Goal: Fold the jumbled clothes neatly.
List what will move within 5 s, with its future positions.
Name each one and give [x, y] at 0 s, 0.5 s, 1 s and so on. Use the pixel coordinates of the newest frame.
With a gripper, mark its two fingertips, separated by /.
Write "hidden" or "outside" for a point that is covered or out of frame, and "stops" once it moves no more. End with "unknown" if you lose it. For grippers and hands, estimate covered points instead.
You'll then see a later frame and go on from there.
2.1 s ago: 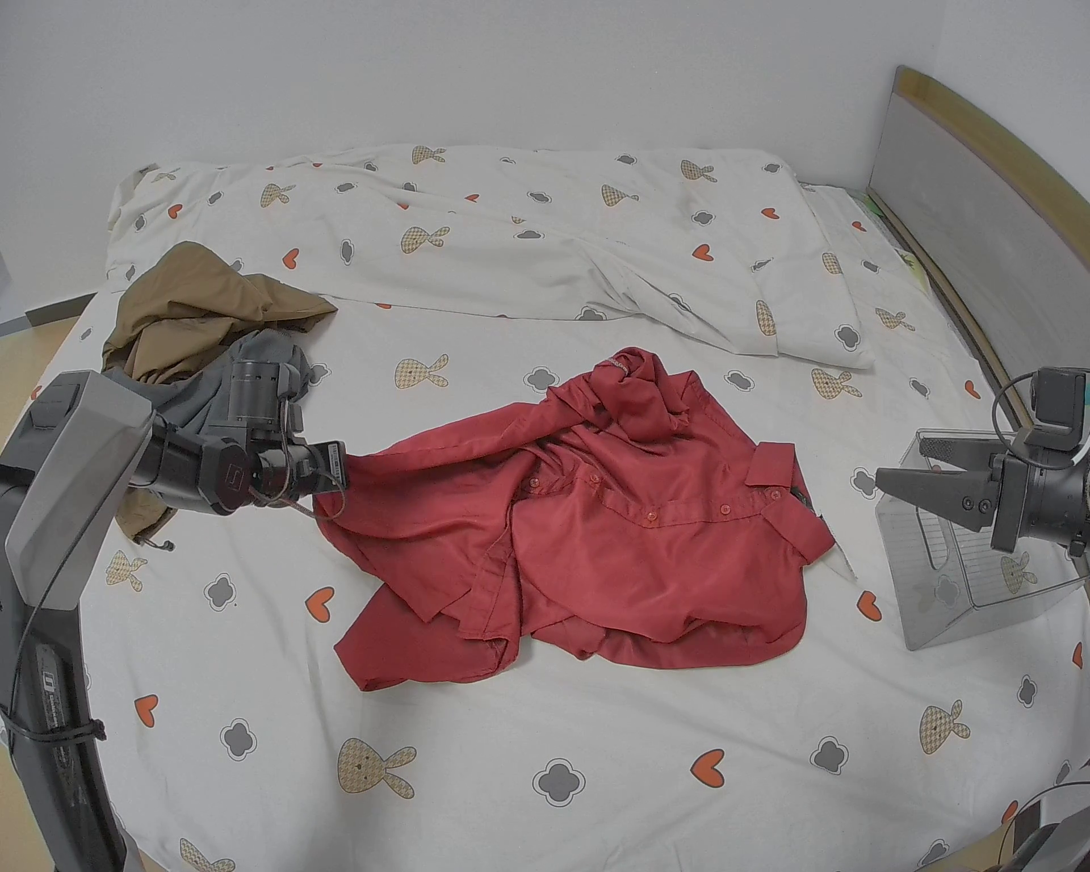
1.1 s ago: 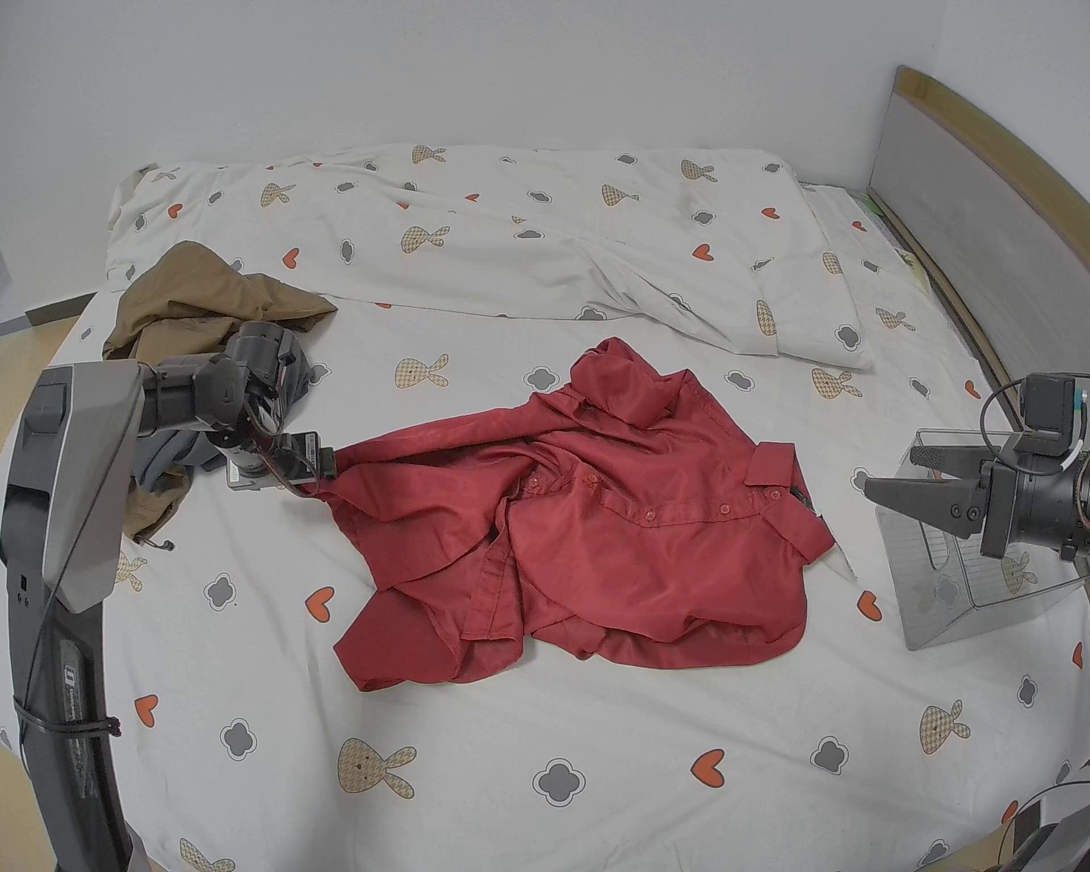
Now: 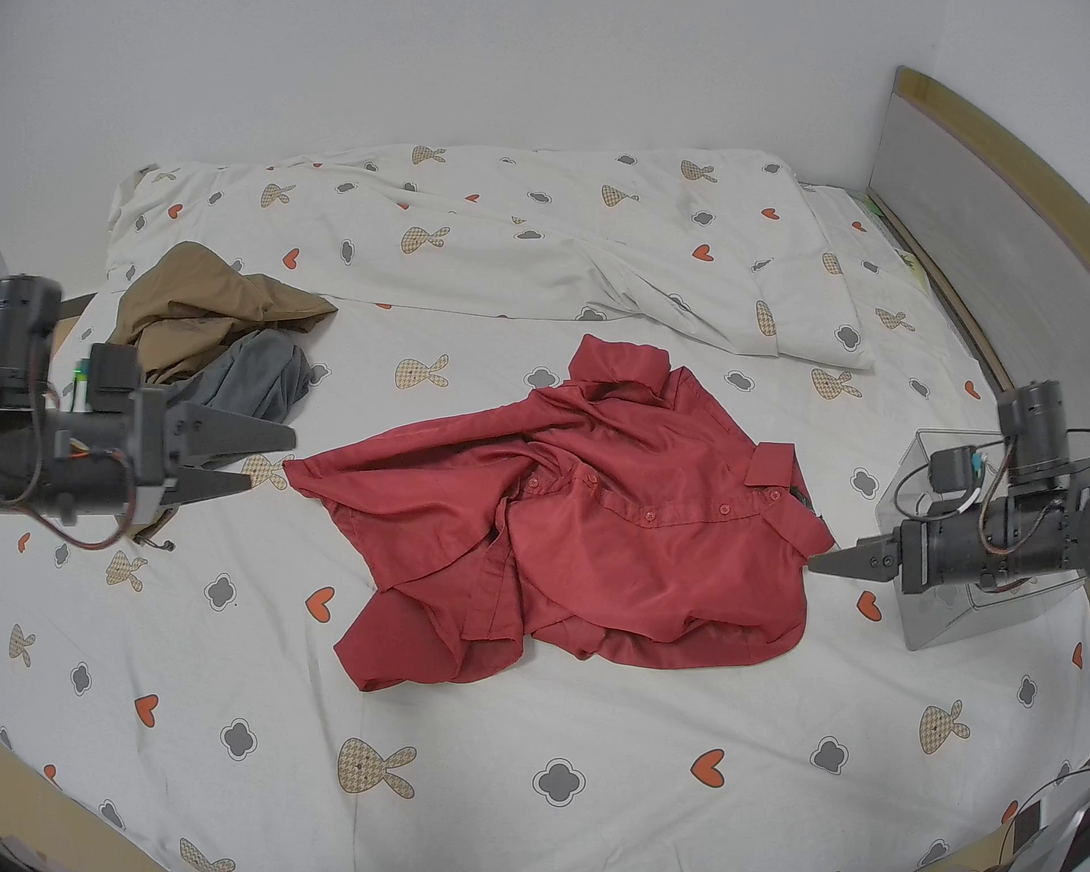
robot's left gripper: [252, 474]/[292, 432] [129, 424]/[132, 342] [112, 387]/[101, 320] [109, 391]/[95, 327] stops
robot's right gripper: [814, 555]/[863, 541] [824, 625]/[852, 629] [803, 649]/[829, 651] [774, 646]/[802, 645] [756, 652]/[791, 649] [747, 632]/[783, 633] [767, 639]/[769, 639] [783, 624]/[785, 625] [837, 641]/[839, 641] [851, 652]/[855, 653] [829, 660]/[864, 663]

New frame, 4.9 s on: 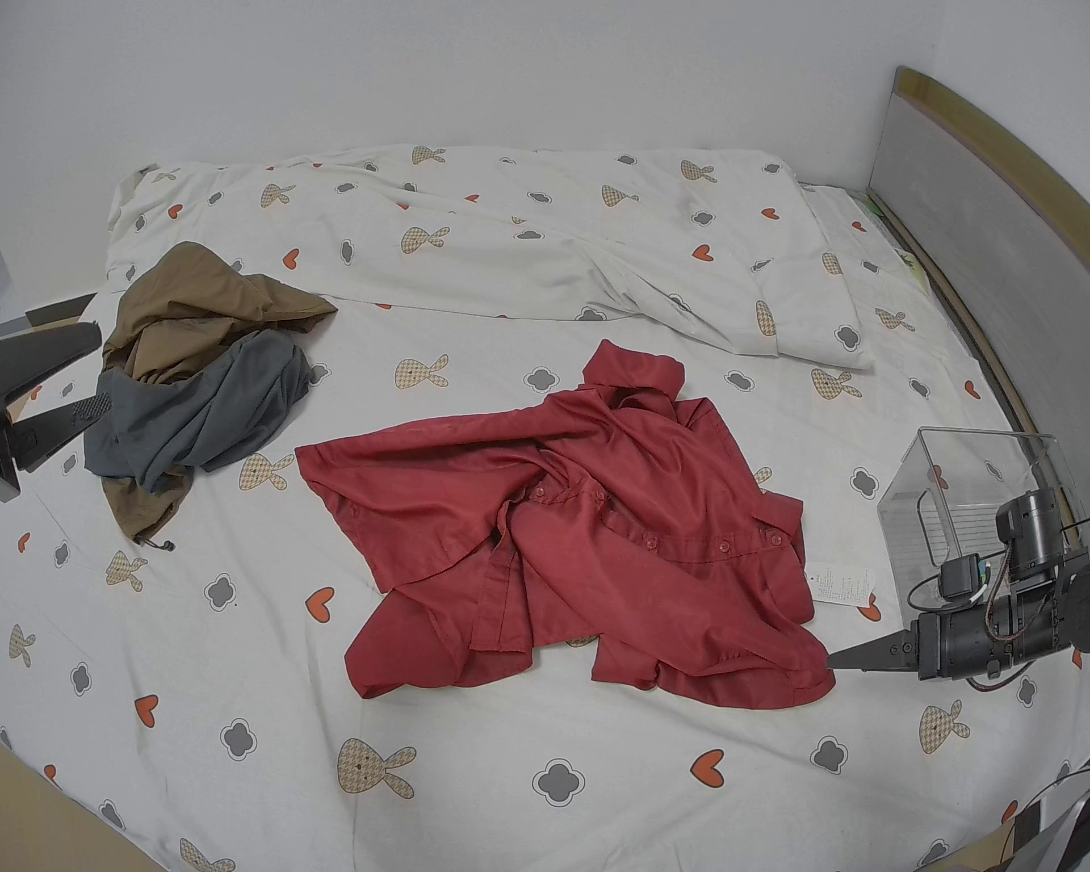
red button-up shirt: [584, 540] [584, 540] [584, 540] [584, 540] [584, 540] [584, 540] [586, 545] [589, 552] [593, 562] [595, 571] [596, 574]
robot's left gripper: [110, 392]/[97, 329] [113, 395]/[100, 331] [113, 395]/[100, 331] [113, 395]/[100, 331] [113, 396]/[100, 332] [114, 397]/[101, 333] [114, 397]/[101, 333] [114, 398]/[101, 334] [115, 400]/[103, 336] [122, 404]/[108, 342] [131, 412]/[118, 350]
robot's right gripper: [830, 658]/[864, 662] [760, 736]/[811, 705] [625, 741]/[705, 690] [576, 723]/[656, 680] [591, 686]/[673, 649] [593, 682]/[647, 657] [624, 683]/[630, 680] [685, 749]/[689, 745] [716, 783]/[718, 778] [712, 815]/[748, 753] [705, 788]/[746, 725]

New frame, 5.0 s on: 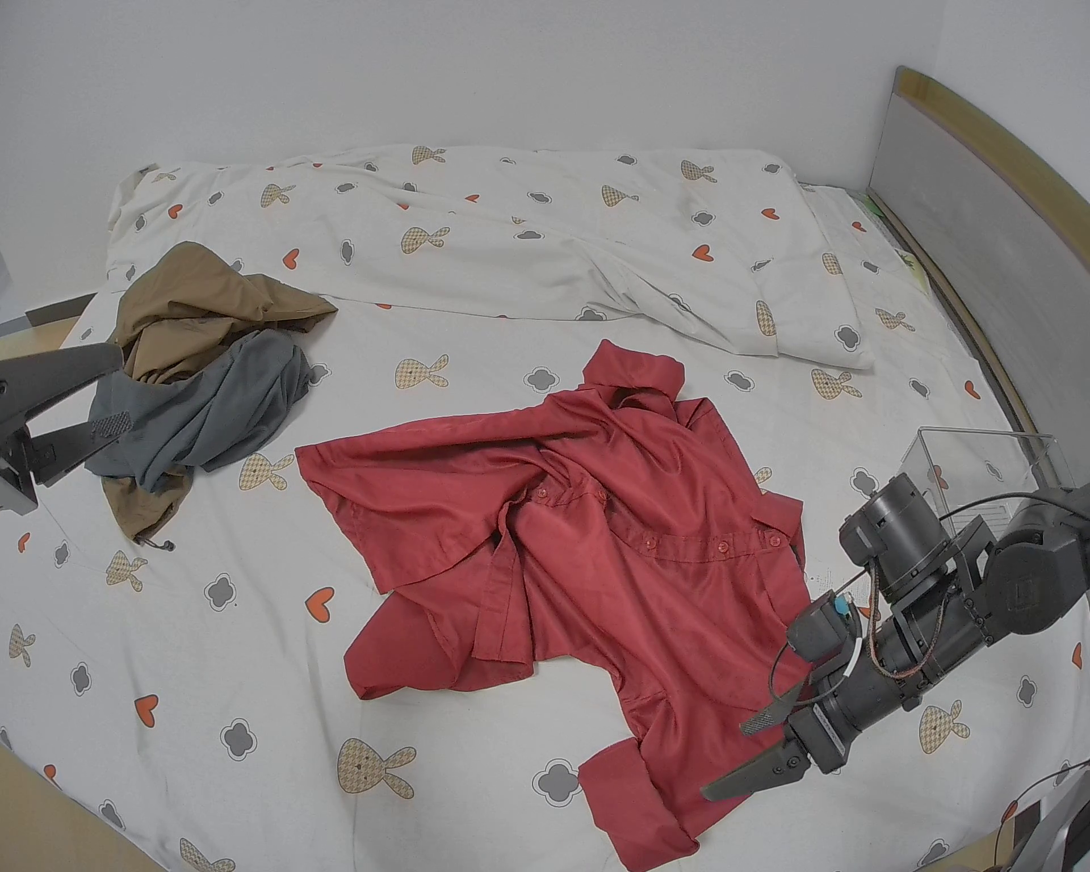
robot's left gripper: [131, 412]/[118, 350] [216, 488]/[247, 463] [370, 512]/[455, 513] [465, 554]/[545, 564] [483, 567]/[560, 578] [504, 577]/[519, 579] [424, 543]/[427, 543] [344, 503]/[349, 503] [275, 502]/[348, 503] [282, 570]/[357, 577] [349, 631]/[434, 663]
robot's right gripper: [705, 788]/[746, 725] [763, 703]/[803, 650] [835, 607]/[864, 572] [861, 569]/[885, 538] [878, 561]/[898, 526] stops

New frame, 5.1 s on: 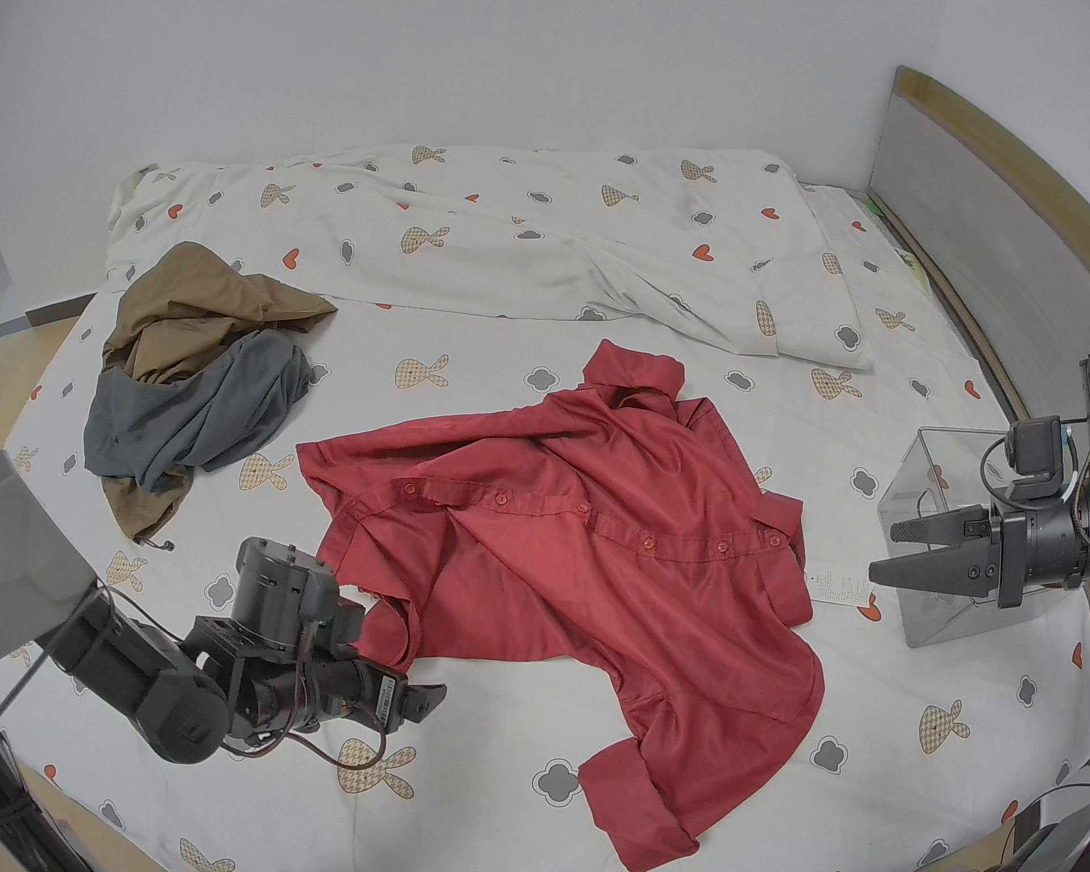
red button-up shirt: [594, 572] [594, 572] [594, 572] [594, 572] [584, 579] [577, 580] stops
robot's left gripper: [360, 646]/[444, 681] [368, 634]/[448, 670] [393, 644]/[403, 649] [378, 632]/[382, 633] [334, 660]/[338, 661] [291, 621]/[294, 620] [282, 625]/[285, 624] [273, 627]/[276, 626] [275, 626]/[278, 624] [274, 624]/[277, 622] [273, 634]/[276, 633]
robot's right gripper: [878, 566]/[897, 530] [877, 566]/[897, 531] [877, 567]/[896, 532] [877, 568]/[896, 532] [869, 577]/[889, 539] [760, 724]/[815, 655] [726, 801]/[795, 740] [803, 767]/[850, 733] [783, 741]/[827, 717] [764, 733]/[807, 718] [776, 731]/[789, 728]

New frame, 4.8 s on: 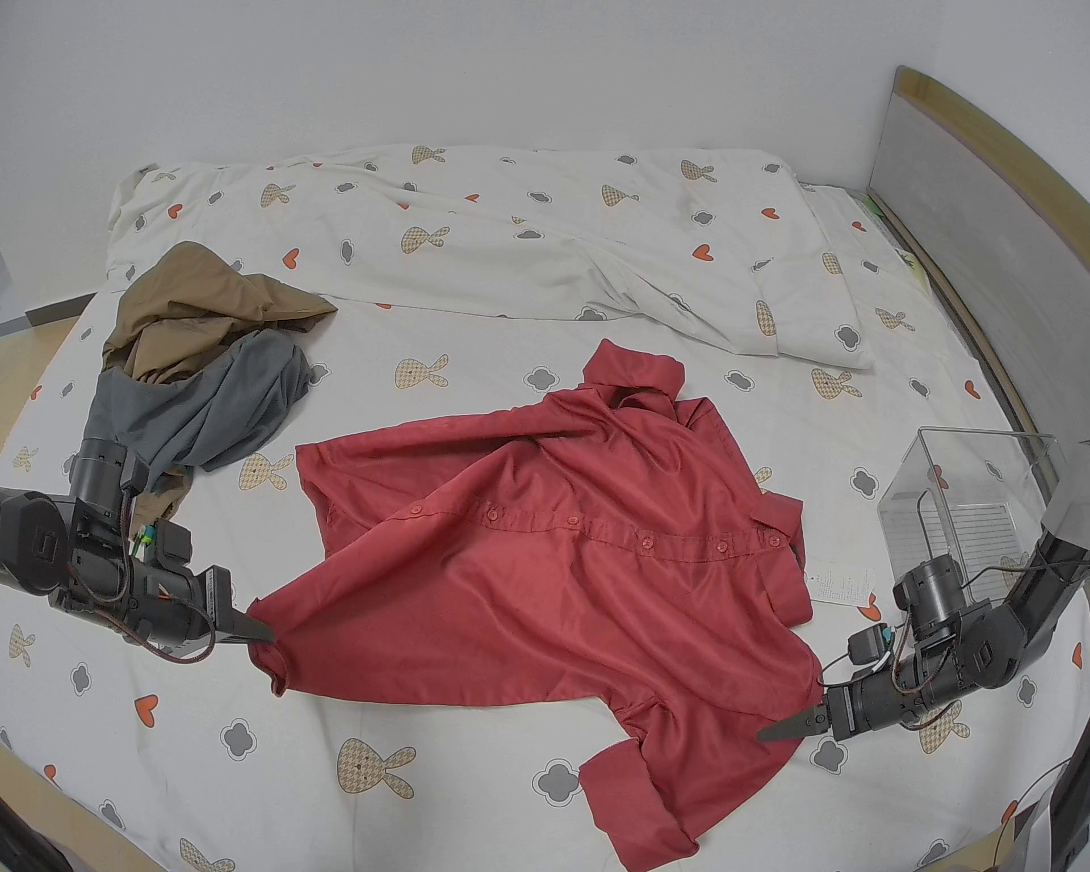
red button-up shirt: [572, 581] [569, 584] [565, 593] [563, 596] stops
robot's left gripper: [274, 629]/[277, 628] [269, 644]/[272, 643] [238, 651]/[241, 650] [221, 674]/[224, 673] [217, 708]/[246, 699] [185, 685]/[238, 666] [207, 609]/[251, 590] [286, 602]/[318, 575] [274, 583]/[305, 556] [281, 574]/[315, 552] [309, 570]/[315, 567]
robot's right gripper: [758, 729]/[800, 719] [792, 735]/[794, 734] [833, 711]/[836, 711] [846, 687]/[849, 688] [845, 692]/[849, 693] [849, 666]/[892, 671] [828, 674]/[871, 654] [817, 686]/[857, 660] [815, 692]/[856, 665] stops

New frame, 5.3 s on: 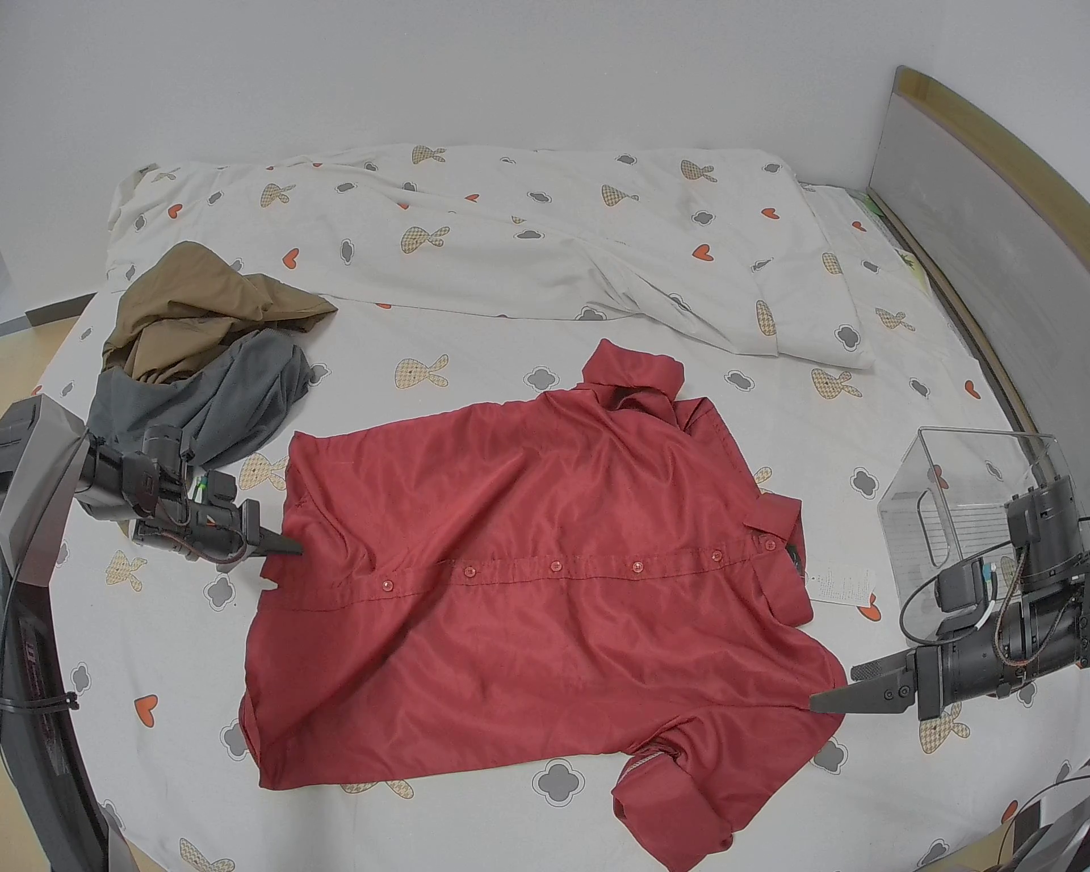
robot's left gripper: [302, 545]/[304, 544] [291, 500]/[292, 498] [285, 521]/[290, 516] [248, 504]/[279, 473] [279, 481]/[310, 458] [324, 500]/[330, 496] [321, 480]/[323, 479] [309, 435]/[311, 435] [309, 448]/[311, 447] [270, 443]/[313, 444] [234, 466]/[279, 465]
robot's right gripper: [814, 698]/[855, 671] [814, 699]/[855, 672] [813, 699]/[855, 672] [812, 703]/[853, 675] [811, 707]/[852, 679] [807, 711]/[847, 681] [805, 717]/[846, 686] [805, 717]/[846, 686] stops

